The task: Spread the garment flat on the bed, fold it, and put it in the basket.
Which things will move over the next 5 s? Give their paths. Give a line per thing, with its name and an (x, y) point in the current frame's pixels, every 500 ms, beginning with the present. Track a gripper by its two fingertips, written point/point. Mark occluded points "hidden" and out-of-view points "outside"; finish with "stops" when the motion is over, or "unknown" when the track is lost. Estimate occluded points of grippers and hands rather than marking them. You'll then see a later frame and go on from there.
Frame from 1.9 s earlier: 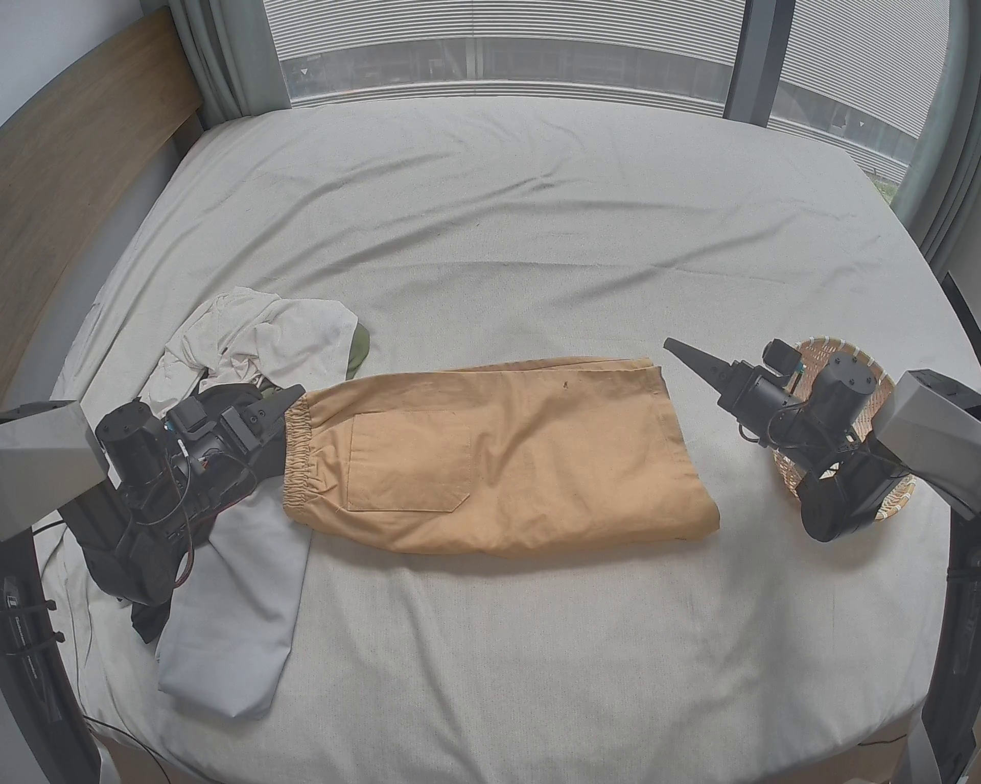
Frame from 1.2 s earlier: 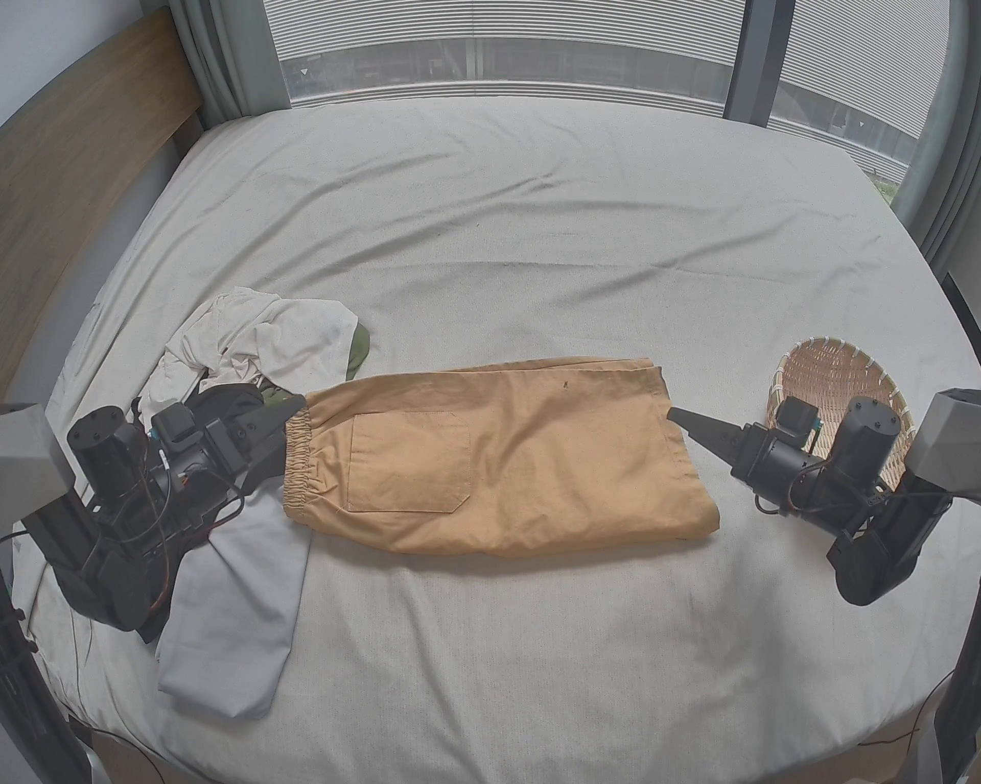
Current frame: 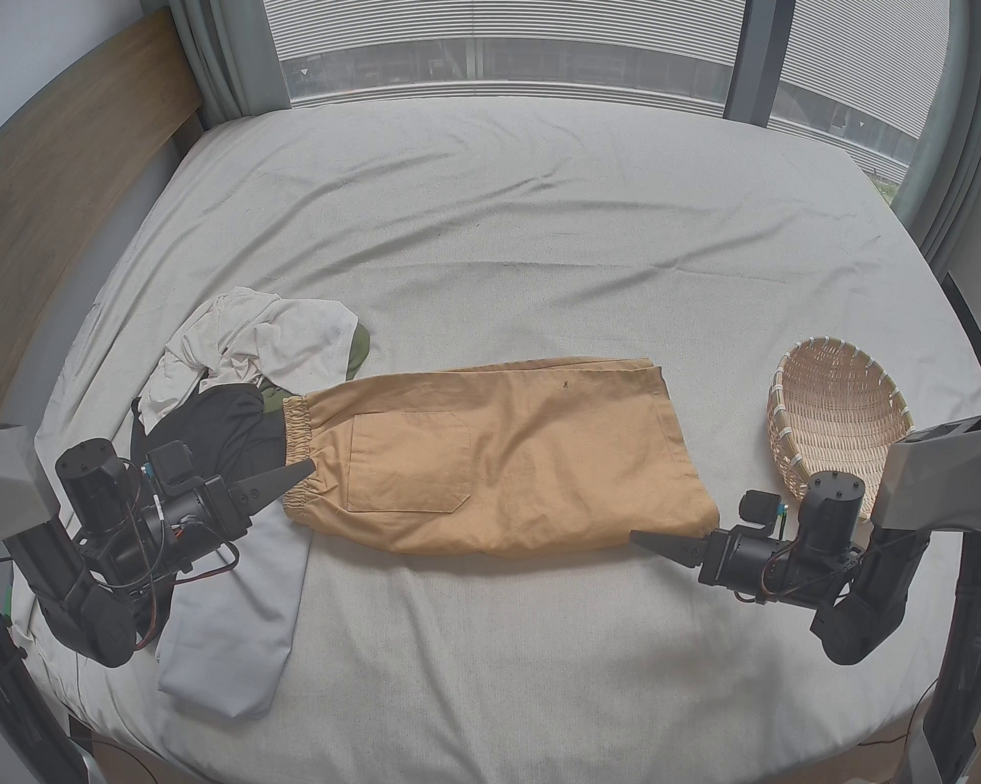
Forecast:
tan shorts: (504, 458) (504, 458) (504, 457) (502, 456) (511, 464) (533, 483) (549, 492) stops
robot's left gripper: (283, 477)/(310, 466) (283, 478)/(310, 467) (283, 478)/(310, 466) (283, 476)/(311, 465) (284, 479)/(311, 467) (297, 499)/(326, 487) (317, 530)/(353, 524) (331, 548)/(368, 542) (347, 539)/(387, 533) (354, 532)/(393, 525) (357, 530)/(396, 524)
robot's right gripper: (632, 535)/(662, 540) (627, 529)/(662, 538) (616, 477)/(652, 490) (615, 459)/(644, 470) (630, 480)/(632, 481) (676, 507)/(679, 507) (689, 501)/(692, 501) (650, 519)/(695, 518) (627, 517)/(671, 508) (657, 472)/(699, 466) (698, 397)/(736, 397)

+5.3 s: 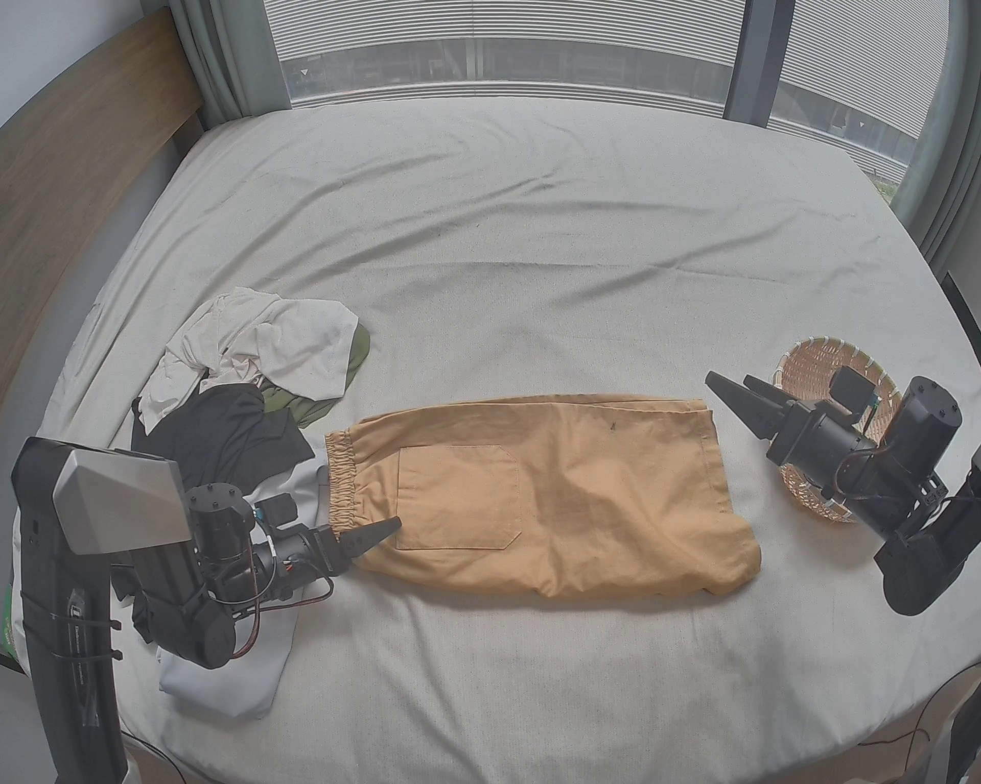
tan shorts: (549, 498) (549, 498) (540, 496) (530, 500) (519, 504) (526, 506) (554, 503) (579, 500) (604, 497) (612, 502) (616, 509)
robot's left gripper: (358, 528)/(397, 522) (361, 522)/(391, 514) (348, 494)/(352, 492) (311, 491)/(315, 488) (315, 489)/(319, 487) (385, 505)/(390, 505) (464, 468)/(470, 468) (554, 424)/(561, 424) (624, 448)/(631, 448) (623, 455)/(664, 456) (592, 448)/(652, 452)
robot's right gripper: (713, 372)/(750, 375) (706, 378)/(743, 379) (694, 401)/(733, 401) (692, 407)/(731, 407) (689, 409)/(728, 408) (689, 408)/(728, 407) (690, 405)/(728, 404) (691, 401)/(729, 400) (694, 390)/(732, 391) stops

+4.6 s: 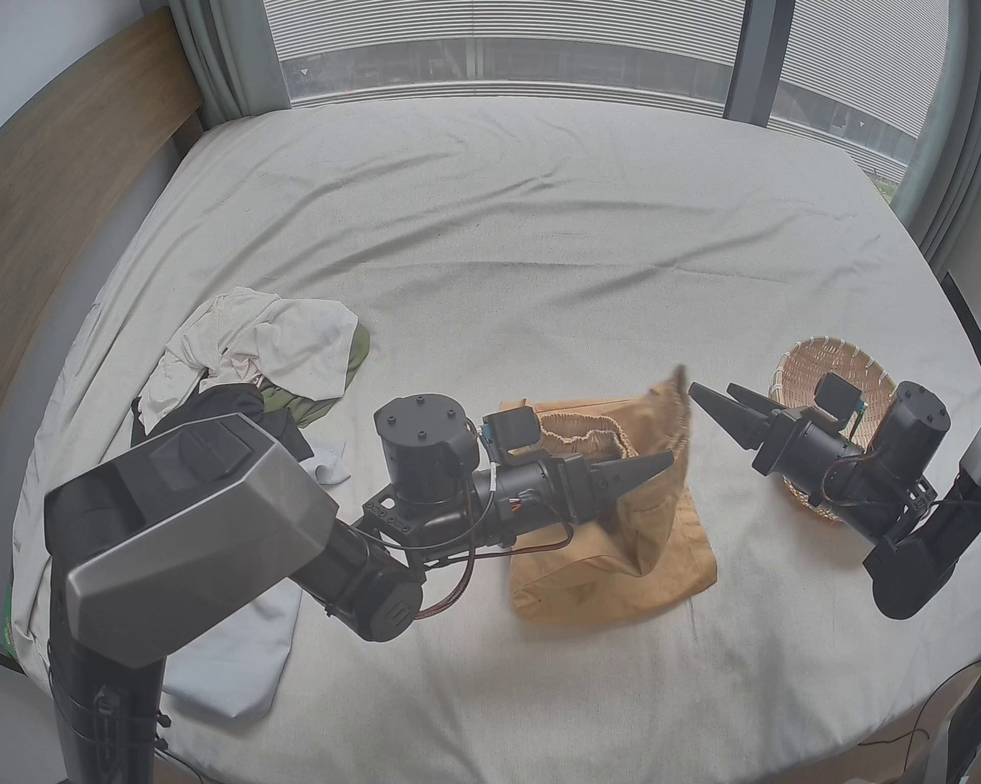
robot's left gripper: (616, 454)/(671, 453) (586, 449)/(646, 453) (483, 438)/(535, 438) (417, 446)/(463, 440) (398, 464)/(446, 464) (387, 491)/(440, 506) stops
robot's right gripper: (696, 383)/(733, 383) (692, 392)/(729, 391) (677, 428)/(717, 427) (686, 443)/(726, 446) (688, 451)/(704, 452) (706, 443)/(709, 444) (733, 448)/(735, 448) (713, 459)/(755, 461) (721, 516)/(764, 517) (703, 545)/(744, 551) (674, 563)/(716, 570)

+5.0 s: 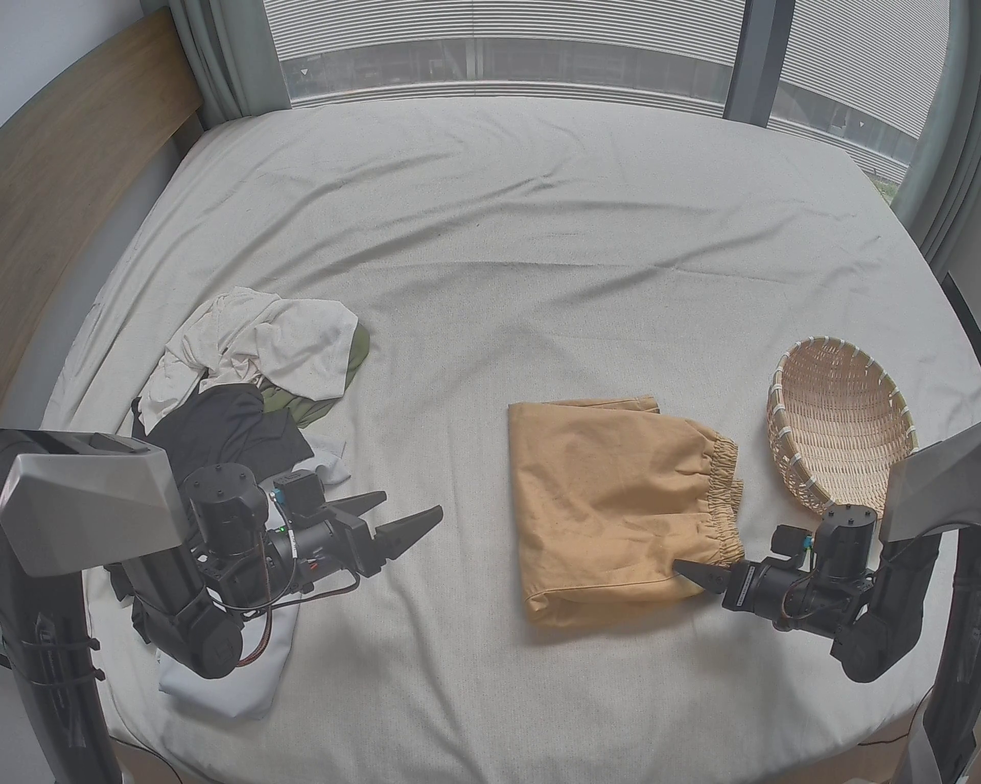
tan shorts: (621, 510) (621, 510) (619, 508) (608, 481) (608, 445) (631, 398) (724, 350) (806, 325) (846, 332) (835, 374) (833, 399)
robot's left gripper: (384, 494)/(438, 511) (384, 493)/(438, 510) (383, 490)/(437, 507) (378, 484)/(432, 500) (371, 473)/(425, 489) stops
robot's right gripper: (674, 563)/(716, 570) (646, 556)/(687, 565) (663, 548)/(669, 549) (639, 486)/(644, 487) (641, 413)/(646, 413) (678, 347)/(682, 348) (773, 289)/(777, 291) (849, 283)/(854, 285) (888, 303)/(893, 305) (874, 344)/(911, 354) (860, 354)/(903, 359)

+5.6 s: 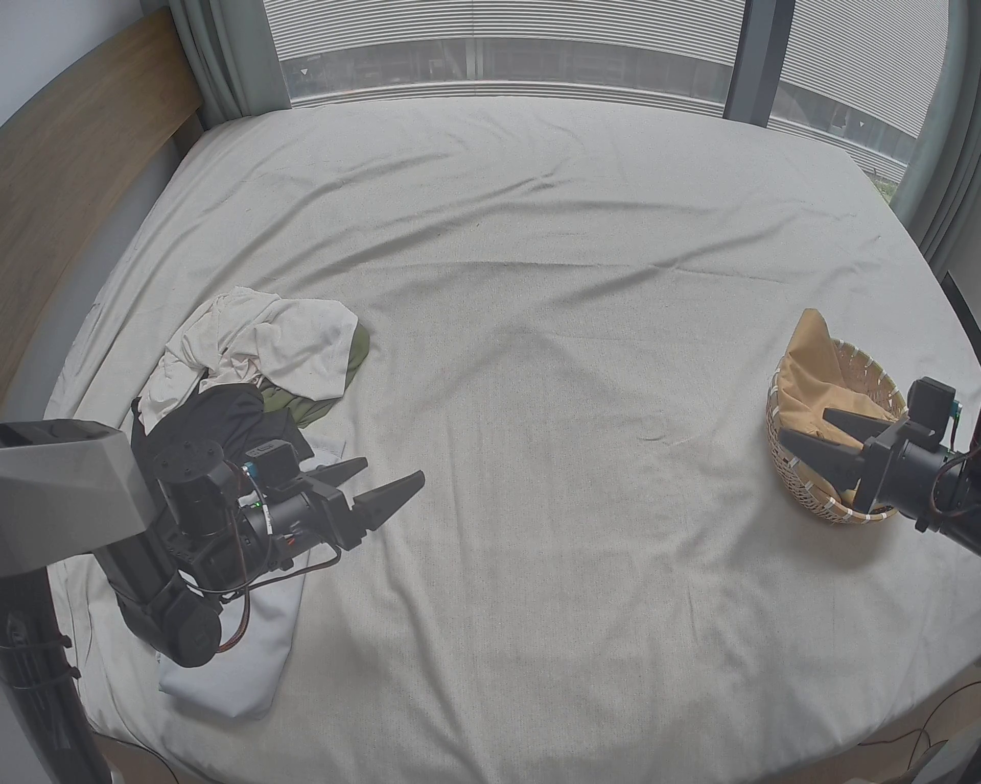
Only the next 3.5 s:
robot's left gripper: (362, 456)/(417, 473) (275, 446)/(327, 469) (196, 491)/(240, 527) (142, 615)/(182, 674) (84, 665)/(147, 729) (47, 658)/(117, 699) stops
robot's right gripper: (783, 429)/(827, 409) (822, 510)/(854, 463) (880, 613)/(907, 548) (897, 687)/(934, 623) (934, 644)/outside (920, 662)/(971, 621) (920, 660)/(972, 621) (934, 646)/outside

